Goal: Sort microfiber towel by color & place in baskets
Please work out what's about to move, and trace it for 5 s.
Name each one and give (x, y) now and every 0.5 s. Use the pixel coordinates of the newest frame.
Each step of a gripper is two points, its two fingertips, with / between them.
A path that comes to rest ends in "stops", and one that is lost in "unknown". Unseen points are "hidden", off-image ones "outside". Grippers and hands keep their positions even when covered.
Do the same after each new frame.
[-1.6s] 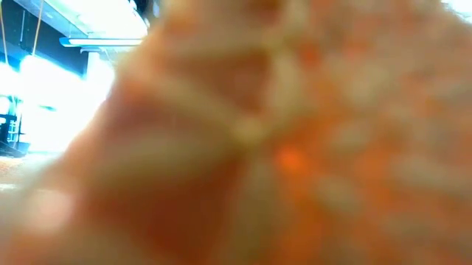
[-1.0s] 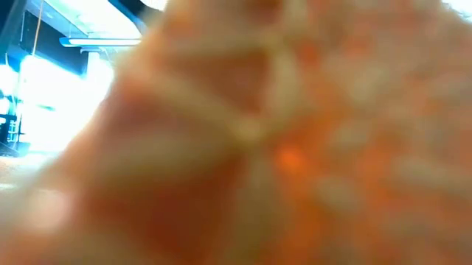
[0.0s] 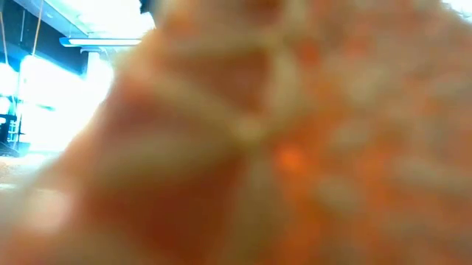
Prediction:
robot's left gripper: (199, 94)/(199, 94) (203, 31)/(203, 31) outside outside (219, 1)/outside (195, 20)/(196, 14) (193, 22)/(192, 16) (192, 23)/(191, 17) stops
robot's right gripper: (316, 45)/(316, 45) (253, 9)/(260, 17) (225, 19)/(230, 31) (229, 30)/(230, 32) (279, 11)/(280, 12) outside outside outside outside outside outside

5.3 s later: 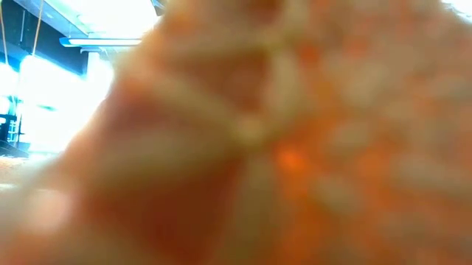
orange microfiber towel: (265, 140) (265, 140) (265, 140) (265, 140) (265, 140) (250, 153) (231, 158) (206, 114) (226, 68) (280, 57) (277, 51)
robot's left gripper: (189, 23)/(189, 17) (188, 22)/(189, 15) (177, 5)/outside (163, 14)/(162, 4) (154, 48)/(151, 39) (132, 130)/(123, 126) (87, 209)/(86, 210) outside outside outside outside
robot's right gripper: outside outside (313, 50)/(313, 50) (292, 59)/(292, 59) (287, 60)/(287, 60) (287, 56)/(287, 56) (287, 56)/(287, 56) (282, 47)/(282, 47) outside outside/(265, 1) (248, 21)/(248, 39)

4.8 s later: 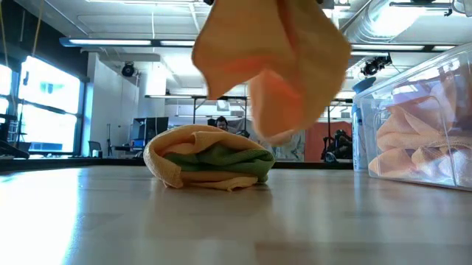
orange microfiber towel: (273, 53) (282, 49) (309, 30) (409, 4) (431, 63) (446, 118) (446, 127) (439, 99) (439, 103) (439, 107) (439, 109)
robot's left gripper: outside outside outside outside (162, 25)/(162, 20) (157, 41)/(158, 37) (166, 36)/(166, 32) (167, 35)/(169, 30) (181, 32)/(183, 26) (189, 88)/(192, 86) (194, 130)/(197, 129)
robot's right gripper: (251, 10)/(250, 31) (252, 35)/(252, 42) (266, 31)/(266, 32) (352, 14)/(352, 14) (401, 82)/(401, 82) (445, 164)/(445, 164) (447, 167)/(444, 168) (446, 92)/(441, 102) (439, 53)/(435, 66) (419, 52)/(418, 63) (371, 21)/(368, 37)

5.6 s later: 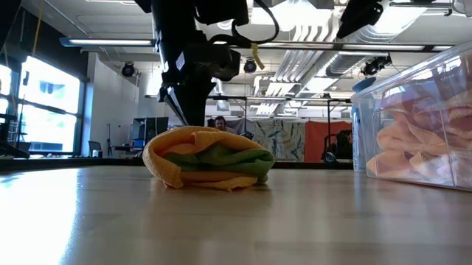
orange microfiber towel: (204, 158) (204, 158) (204, 158) (204, 154) (191, 106) (177, 40) (207, 54) (235, 40) (270, 31) (356, 27) (439, 40)
green microfiber towel: (221, 161) (221, 161) (221, 161) (222, 159) (213, 156) (197, 155) (181, 168) stops
robot's left gripper: (198, 138)/(198, 138) (201, 114)/(201, 114) (205, 120)/(211, 115) (200, 139)/(206, 137) (206, 77)/(206, 77) outside outside outside outside outside outside
robot's right gripper: (337, 41)/(334, 53) (331, 39)/(328, 51) (330, 38)/(327, 50) (330, 38)/(327, 50) (330, 38)/(327, 50) (326, 35)/(323, 48) outside/(261, 14) outside/(225, 10) (240, 19)/(240, 20) (342, 12)/(342, 13) (422, 59)/(422, 59)

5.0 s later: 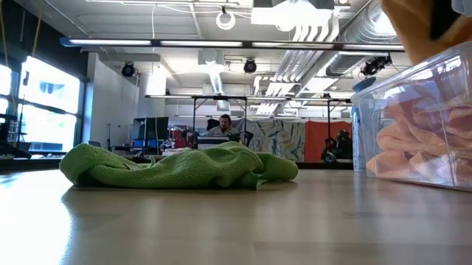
orange microfiber towel: (439, 109) (438, 115) (436, 121) stops
orange microfiber towel: (439, 40) (438, 57) (436, 74) (434, 85) (431, 79) stops
robot's left gripper: outside outside outside outside outside (233, 38)/(238, 30) (217, 109)/(222, 107) (182, 173)/(183, 176) (172, 84)/(172, 84) (177, 68)/(177, 67) (174, 143)/(172, 147)
robot's right gripper: (422, 59)/(422, 59) (423, 144)/(423, 144) (425, 165)/(421, 165) (427, 105)/(419, 111) (394, 35)/(390, 48) (341, 8)/(339, 25) (326, 1)/(323, 20) outside/(311, 19) outside/(280, 4) outside/(274, 7) outside/(287, 12)

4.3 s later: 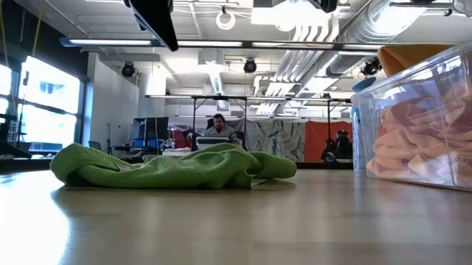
green microfiber towel: (174, 168) (174, 168) (173, 168) (187, 125) (204, 80) (211, 63) (229, 53) (328, 19) hidden hidden hidden
robot's left gripper: (176, 50)/(176, 50) (173, 114)/(171, 114) (164, 176)/(161, 182) (170, 127)/(169, 127) outside outside outside outside (164, 21)/(161, 11) (151, 53)/(148, 45) (150, 53)/(146, 44)
robot's right gripper: outside/(269, 2) outside/(284, 14) outside/(287, 12) outside/(290, 18) outside outside/(190, 3) (198, 17)/(198, 19) outside outside outside outside

